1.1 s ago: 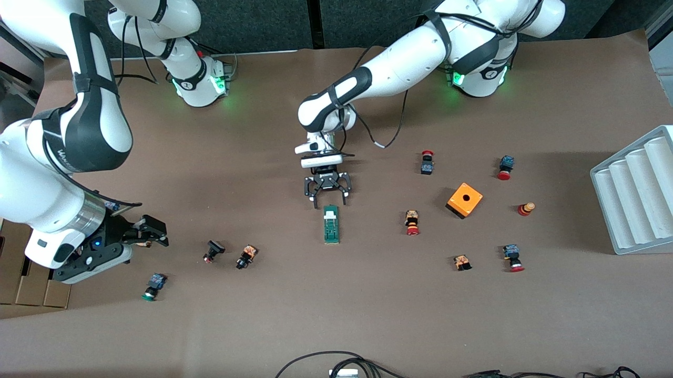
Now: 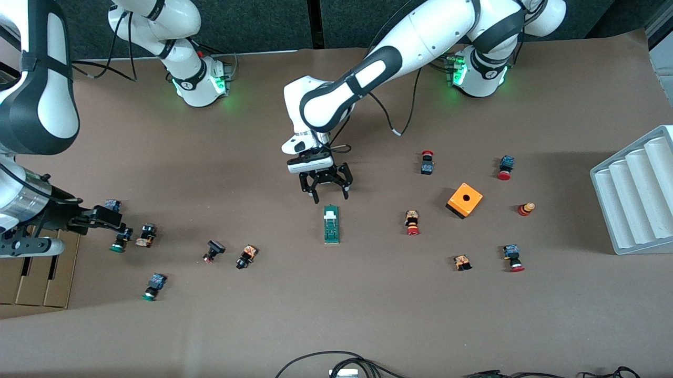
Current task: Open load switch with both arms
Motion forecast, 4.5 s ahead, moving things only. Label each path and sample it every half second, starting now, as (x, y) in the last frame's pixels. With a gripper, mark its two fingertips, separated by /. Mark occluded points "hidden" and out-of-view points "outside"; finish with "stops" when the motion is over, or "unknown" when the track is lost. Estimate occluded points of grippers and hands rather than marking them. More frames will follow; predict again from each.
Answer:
robot's left gripper: (318, 205)/(346, 201) (325, 201)/(353, 201) (338, 197)/(367, 204) (354, 197)/(385, 208) (405, 190)/(443, 203) (453, 180)/(496, 189) (519, 168)/(564, 175) (556, 149)/(601, 150) (558, 148)/(603, 149) (566, 147)/(611, 147)
robot's right gripper: (88, 231)/(123, 230) (72, 228)/(109, 227) (65, 212)/(103, 211) (60, 206)/(98, 206) (63, 206)/(100, 205) (49, 204)/(86, 204) (46, 200)/(84, 200) (49, 195)/(87, 196) stops

